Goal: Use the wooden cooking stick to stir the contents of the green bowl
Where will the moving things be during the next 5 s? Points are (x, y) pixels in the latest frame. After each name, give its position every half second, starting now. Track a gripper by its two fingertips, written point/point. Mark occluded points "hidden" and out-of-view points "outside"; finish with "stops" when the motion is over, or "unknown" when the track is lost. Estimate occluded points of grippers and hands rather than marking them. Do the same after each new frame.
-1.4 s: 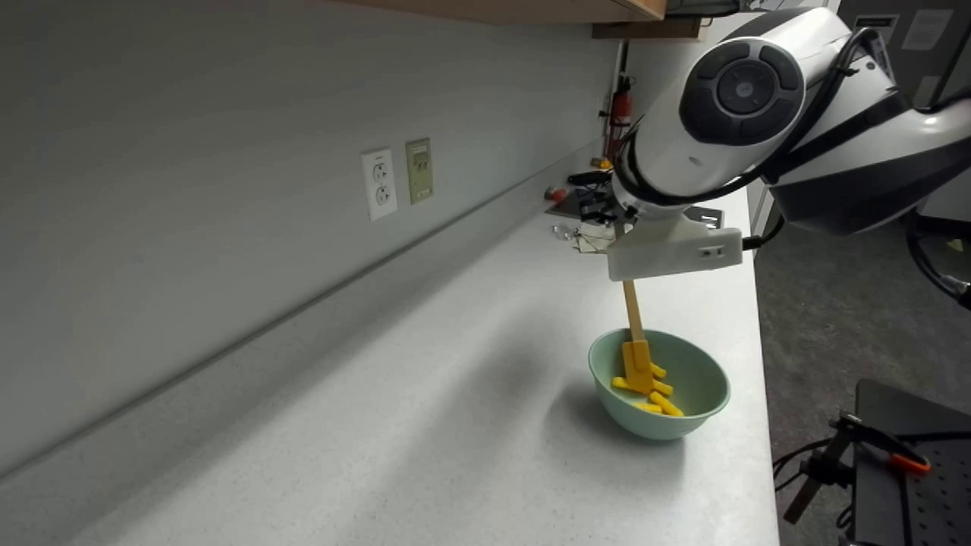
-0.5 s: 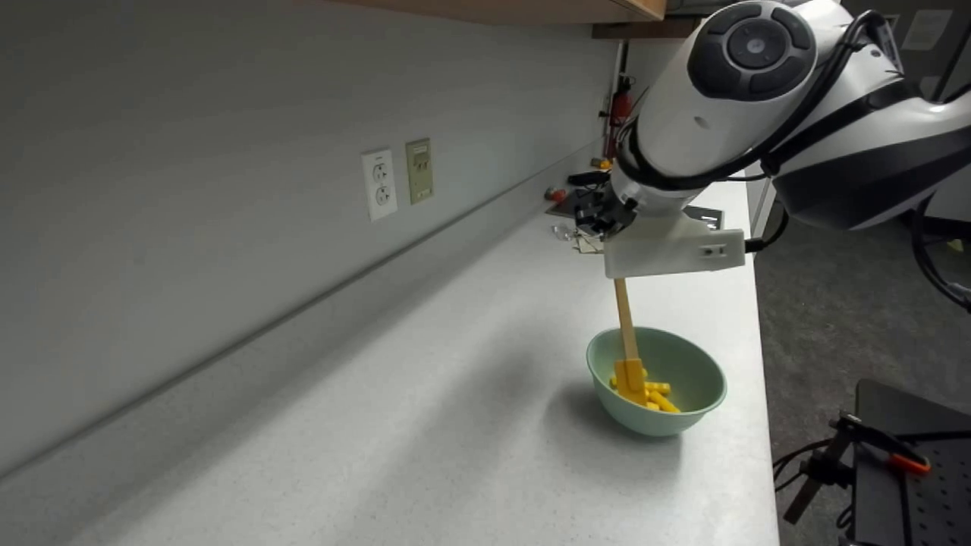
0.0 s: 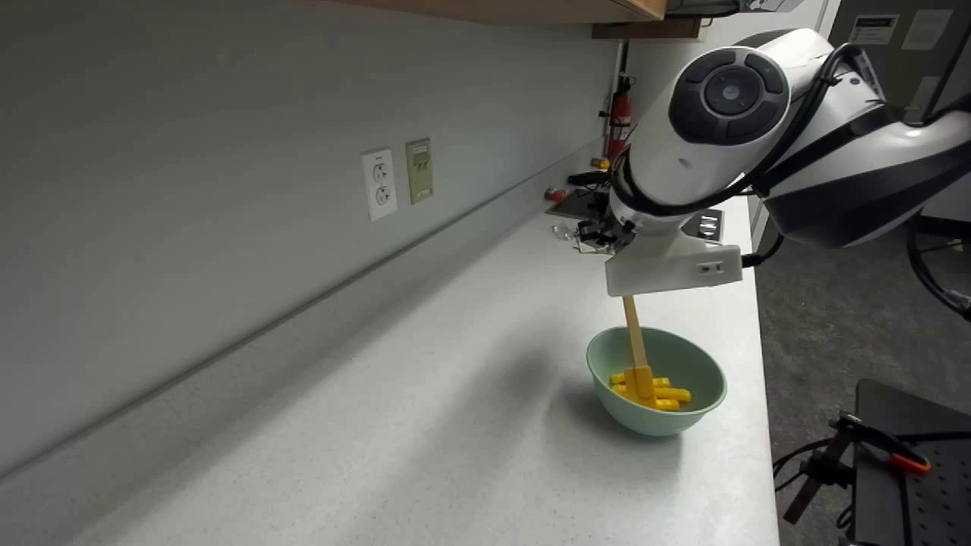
yellow spatula with wooden handle: (634, 332) (631, 326) (627, 320) (624, 315) (634, 334) (634, 319) (629, 304) (625, 304) (619, 316) (627, 330) (634, 315)
gripper: (618, 244)/(608, 246) (617, 231)/(607, 232) (614, 210)/(604, 211) (612, 220)/(601, 221) (614, 243)/(604, 245) (614, 229)/(604, 231) (611, 208)/(601, 210) (606, 204)/(596, 206) (599, 228)/(589, 229) (607, 246)/(597, 247) (615, 225)/(605, 227)

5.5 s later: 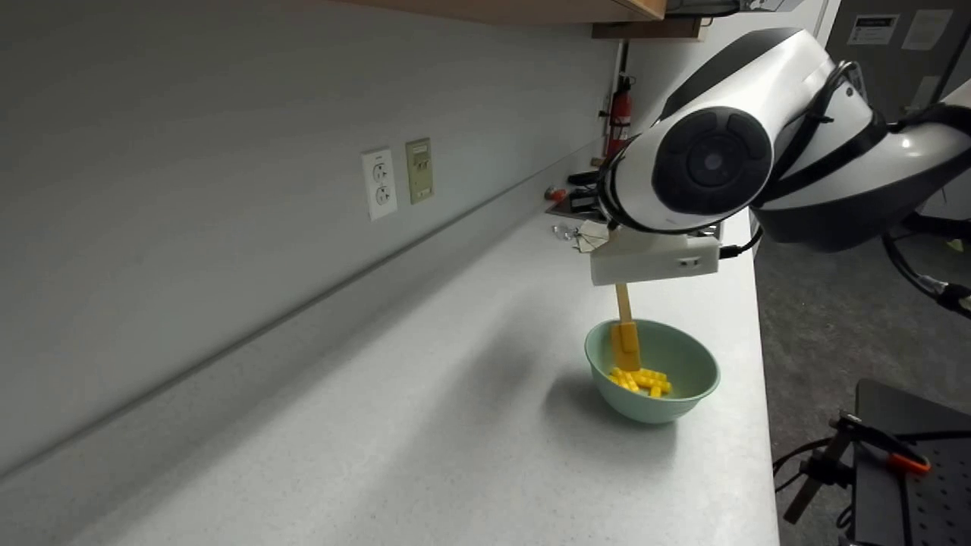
yellow spatula with wooden handle: (622, 297) (616, 315) (621, 322) (622, 319) (614, 314) (606, 310) (608, 308) (618, 316) (628, 331) stops
gripper: (609, 201)/(599, 203) (603, 226)/(593, 227) (608, 242)/(597, 244) (611, 221)/(601, 223) (611, 207)/(601, 209) (598, 224)/(588, 225) (598, 221)/(588, 221) (608, 235)/(598, 236) (616, 254)/(606, 255) (631, 253)/(593, 257) (648, 238)/(589, 249)

